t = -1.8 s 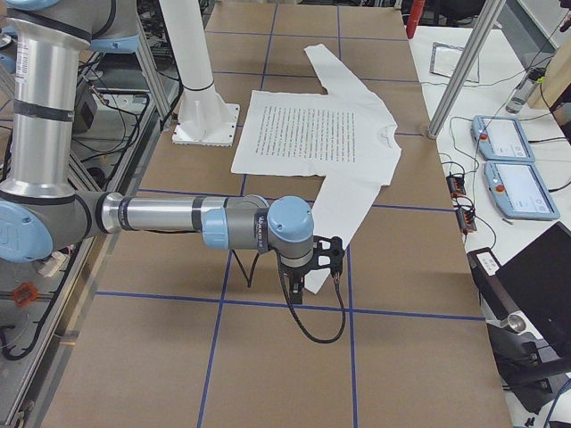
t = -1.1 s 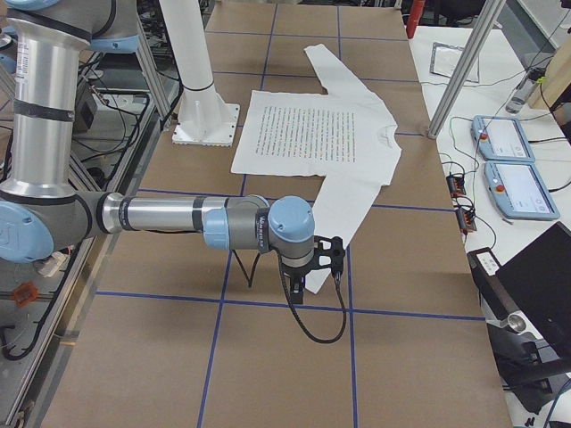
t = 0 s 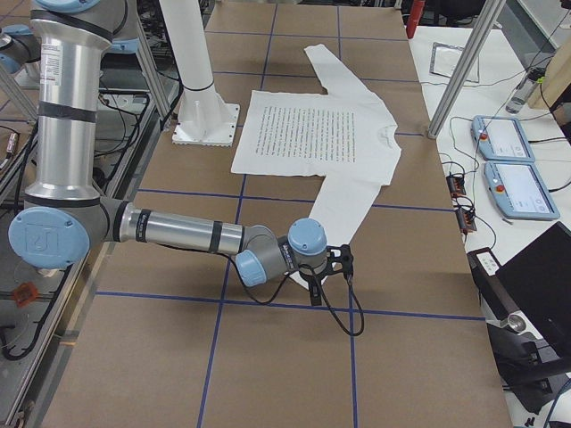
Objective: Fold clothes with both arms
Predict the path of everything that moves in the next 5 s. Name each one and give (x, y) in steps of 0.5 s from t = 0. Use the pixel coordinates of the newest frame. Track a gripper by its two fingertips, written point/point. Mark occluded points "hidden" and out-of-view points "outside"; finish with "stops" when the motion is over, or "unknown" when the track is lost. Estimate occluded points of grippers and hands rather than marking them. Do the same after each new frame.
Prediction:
white long-sleeve shirt with printed text: (327, 144) (327, 144) (327, 144) (327, 144) (327, 143) (327, 143) (327, 141) (326, 139) (324, 135) (323, 131) (322, 129)
robot's right gripper: (315, 269)/(317, 298) (308, 269)/(312, 295) (308, 270)/(311, 295) (307, 276)/(310, 297) (309, 281)/(310, 290) (317, 270)/(317, 271) (329, 212)/(329, 213) (344, 149)/(344, 150) (346, 87)/(346, 88) (335, 69)/(335, 70) (335, 83)/(335, 84)

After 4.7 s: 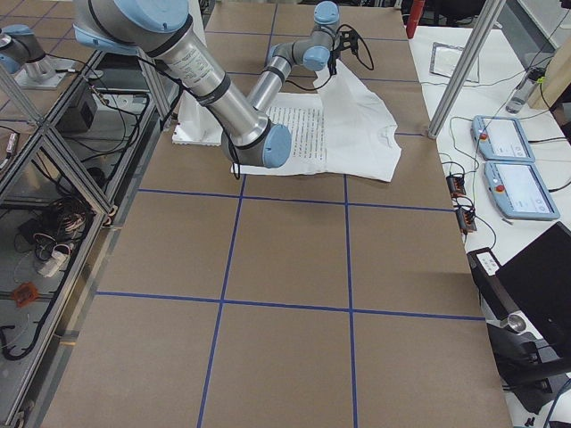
robot's left gripper: outside outside outside outside (331, 8)/(330, 14) (318, 27)/(321, 33) (311, 38)/(315, 44) (310, 43)/(313, 49) (310, 46)/(313, 52) (312, 49)/(313, 52) (311, 51)/(311, 51)
robot's right gripper: (333, 74)/(333, 75) (337, 87)/(337, 87) (336, 81)/(338, 86) (337, 73)/(340, 88) (345, 87)/(347, 102) (348, 128)/(353, 145) (340, 156)/(348, 174) stops

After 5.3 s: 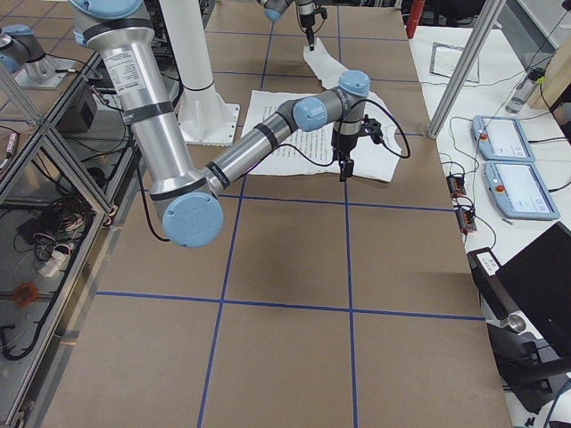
robot's left gripper: (312, 51)/(312, 51) (326, 55)/(326, 55) (343, 59)/(343, 60) (357, 63)/(358, 63) (358, 79)/(358, 79) (352, 111)/(352, 111) (331, 139)/(332, 139) (323, 140)/(327, 143) (323, 133)/(327, 139) (314, 112)/(316, 119) (304, 84)/(302, 93)
robot's right gripper: (335, 162)/(342, 181) (320, 184)/(325, 205) (311, 201)/(316, 222) (309, 205)/(314, 226) (310, 203)/(315, 225) (312, 201)/(317, 222) (313, 199)/(318, 221) (313, 194)/(318, 216) (315, 185)/(318, 207) (304, 170)/(306, 190) (285, 159)/(285, 178)

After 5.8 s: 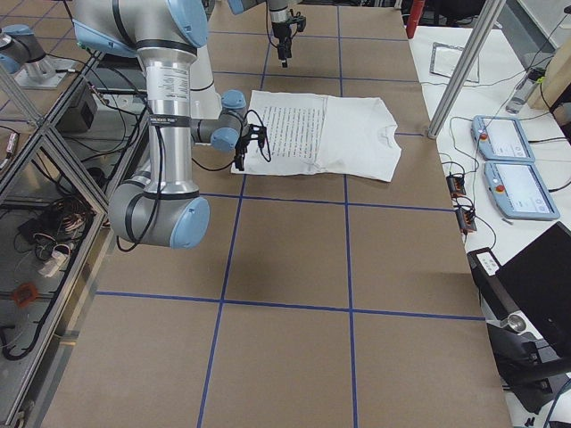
robot's left gripper: (289, 59)/(285, 68) (288, 57)/(283, 65) (286, 56)/(282, 64) (286, 57)/(282, 65) (286, 57)/(282, 65) (285, 62)/(283, 72) (268, 74)/(269, 84) (258, 84)/(260, 95) (257, 88)/(259, 98) stops
robot's right gripper: (245, 154)/(242, 170) (238, 157)/(235, 173) (237, 163)/(234, 177) (237, 166)/(234, 176) (237, 168)/(236, 171) (242, 162)/(242, 162) (249, 153)/(249, 154) (253, 152)/(252, 152) (255, 152)/(254, 153) stops

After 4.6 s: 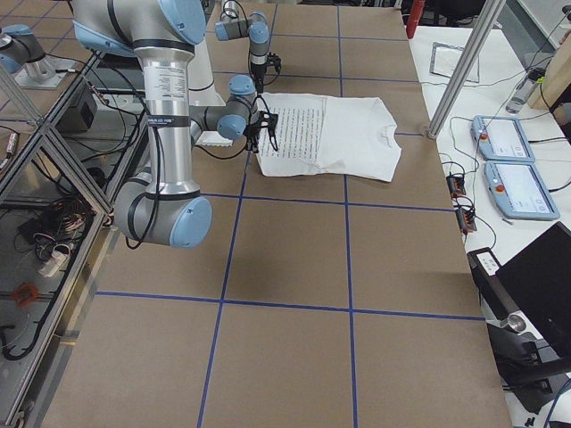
white long-sleeve shirt with printed text: (324, 136) (324, 136) (325, 136) (325, 135) (324, 134) (324, 134) (323, 130) (319, 126) (315, 123) (319, 123) (329, 124)
robot's left gripper: (257, 89)/(259, 98) (255, 90)/(256, 98) (253, 91)/(254, 99) (253, 94)/(253, 98) (252, 95)/(252, 96) (253, 88)/(253, 88) (254, 73)/(254, 74) (240, 57)/(240, 57) (245, 50)/(245, 51) (282, 54)/(282, 55) (320, 56)/(320, 56)
robot's right gripper: (256, 152)/(256, 153) (258, 152)/(258, 153) (259, 152)/(259, 153) (261, 152)/(261, 153) (262, 153)/(262, 153) (264, 153)/(264, 154) (265, 144)/(265, 145) (253, 122)/(252, 123) (260, 116)/(259, 117) (300, 118)/(300, 119) (338, 122)/(337, 123)

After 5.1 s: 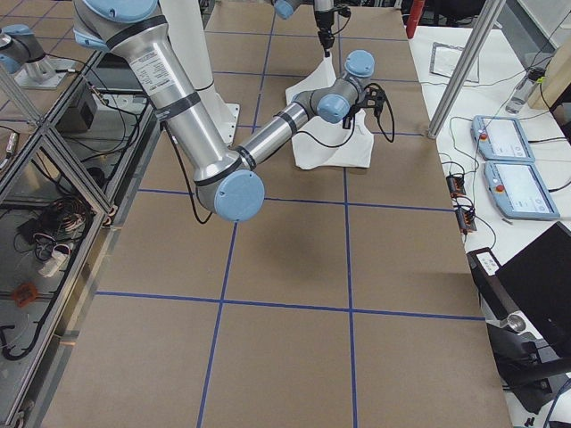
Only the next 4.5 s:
robot's left gripper: (326, 57)/(326, 57) (340, 71)/(340, 71) (344, 78)/(345, 79) (345, 79)/(345, 80) (345, 79)/(346, 79) (345, 78)/(348, 80) (346, 68)/(355, 74) (346, 61)/(355, 66) stops
robot's right gripper: (344, 125)/(344, 126) (363, 131)/(363, 132) (367, 141)/(367, 142) (367, 141)/(367, 142) (364, 140)/(364, 140) (364, 137)/(364, 144) (351, 133)/(351, 151) (315, 144)/(314, 162) (301, 153)/(300, 169) (300, 157)/(300, 169)

